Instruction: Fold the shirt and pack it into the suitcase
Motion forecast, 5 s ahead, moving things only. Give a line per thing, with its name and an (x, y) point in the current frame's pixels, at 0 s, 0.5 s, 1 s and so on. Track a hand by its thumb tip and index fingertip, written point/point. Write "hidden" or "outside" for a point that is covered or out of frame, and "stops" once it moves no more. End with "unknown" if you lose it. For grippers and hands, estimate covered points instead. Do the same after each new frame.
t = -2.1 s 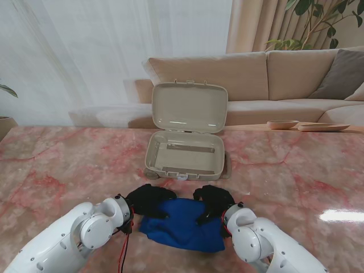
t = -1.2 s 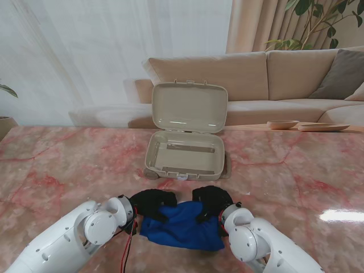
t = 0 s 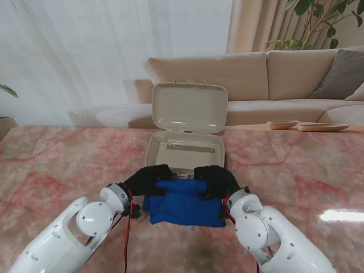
blue shirt: (184, 202) (184, 180) (183, 162) (181, 155) (183, 153) stops
left robot hand: (165, 193)/(171, 179) (166, 169)/(169, 156) (163, 152)/(166, 139) (164, 144)/(166, 132) (168, 142)/(168, 130) (170, 143)/(171, 131) (169, 145)/(171, 133) (169, 142)/(172, 132) (164, 141)/(169, 129) (157, 138)/(161, 125) (155, 142)/(158, 128)
right robot hand: (200, 196)/(196, 179) (201, 172)/(198, 156) (197, 156)/(194, 139) (194, 150)/(192, 133) (195, 148)/(193, 131) (198, 148)/(197, 132) (197, 149)/(195, 134) (198, 147)/(197, 133) (199, 145)/(199, 134) (201, 140)/(202, 131) (207, 146)/(209, 136)

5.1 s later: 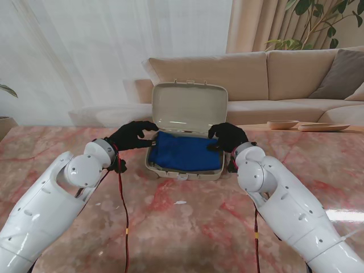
blue shirt: (185, 152) (185, 152) (185, 152) (185, 153) (187, 153) (186, 155) (184, 159) (181, 169) (179, 177) (179, 179) (179, 182)
small beige suitcase: (187, 131) (187, 131) (187, 131) (188, 131) (190, 132) (189, 134) (187, 138) (185, 147) (183, 155) (183, 157) (183, 159)
left robot hand: (155, 143)/(158, 129) (136, 154)/(131, 139) (142, 155)/(136, 144) (149, 154)/(145, 146) (153, 156)/(149, 150) (152, 158)/(148, 152) (152, 165)/(147, 156) (149, 176)/(143, 166) (146, 185)/(140, 173) (142, 187)/(139, 176) (138, 188)/(137, 179)
right robot hand: (208, 147)/(210, 137) (220, 145)/(231, 142) (219, 150)/(231, 151) (217, 153)/(228, 155) (215, 154)/(227, 157) (212, 158)/(226, 159) (211, 165)/(226, 164) (210, 176)/(224, 174) (210, 186)/(223, 183) (212, 186)/(224, 185) (215, 186)/(226, 186)

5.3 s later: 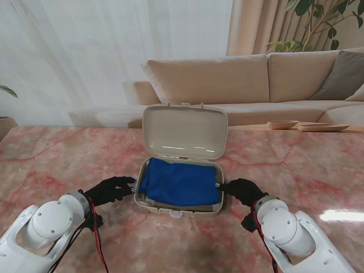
small beige suitcase: (183, 160) (183, 160) (183, 160) (183, 160) (183, 160) (182, 161) (182, 164) (182, 167) (181, 171) (181, 174) (181, 177)
left robot hand: (135, 189)/(136, 181) (125, 183)/(123, 173) (122, 179)/(118, 168) (123, 178)/(119, 167) (125, 179)/(121, 168) (126, 180)/(122, 169) (127, 180)/(123, 170) (127, 180)/(123, 170) (127, 182)/(123, 171) stops
right robot hand: (216, 185)/(226, 187) (227, 171)/(236, 172) (234, 137)/(244, 137) (228, 129)/(236, 124) (221, 130)/(228, 120) (218, 132)/(227, 120) (219, 139)/(227, 123) (219, 145)/(227, 127) (220, 151)/(226, 133) (220, 156)/(226, 140) (222, 161)/(227, 147)

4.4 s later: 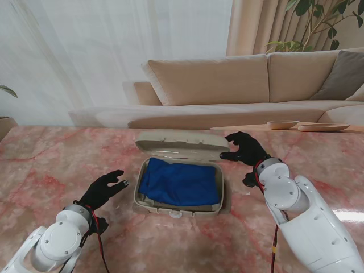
small beige suitcase: (181, 173) (181, 176) (181, 180) (180, 183) (180, 184) stops
left robot hand: (127, 183)/(123, 172) (127, 183)/(123, 173) (126, 185)/(122, 175) (125, 187)/(120, 176) (123, 187)/(118, 177) (122, 187)/(117, 177) (122, 188)/(118, 177) (122, 188)/(118, 178) (123, 189)/(120, 178) (125, 189)/(122, 176) (132, 189)/(137, 176)
right robot hand: (220, 156)/(226, 139) (222, 160)/(227, 146) (222, 165)/(227, 152) (225, 178)/(229, 165) (226, 184)/(231, 172) (227, 188)/(232, 177) (222, 186)/(226, 173) (199, 184)/(202, 170) (184, 190)/(184, 175) (179, 196)/(177, 182) (178, 199)/(177, 184)

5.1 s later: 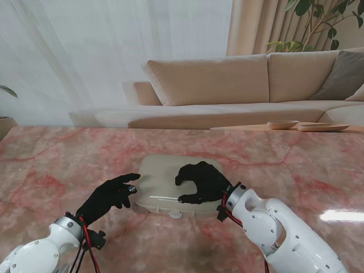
left robot hand: (134, 189)/(140, 176) (141, 205)/(155, 200) (150, 222)/(163, 217) (159, 230)/(169, 224) (162, 230)/(171, 222) (164, 228)/(173, 220) (165, 226)/(176, 218) (165, 226)/(177, 217) (164, 226)/(177, 217) (165, 223)/(178, 215) (164, 218)/(178, 210)

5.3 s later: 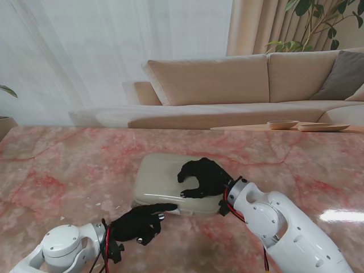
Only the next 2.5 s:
left robot hand: (163, 216)/(177, 206) (144, 184)/(153, 175) (126, 154)/(131, 146) (120, 149)/(122, 141) (117, 152)/(116, 143) (118, 161)/(116, 152)
right robot hand: (181, 195)/(180, 181) (195, 173)/(197, 160) (211, 152)/(216, 140) (225, 149)/(231, 139) (233, 150)/(239, 141) (234, 153)/(239, 146)

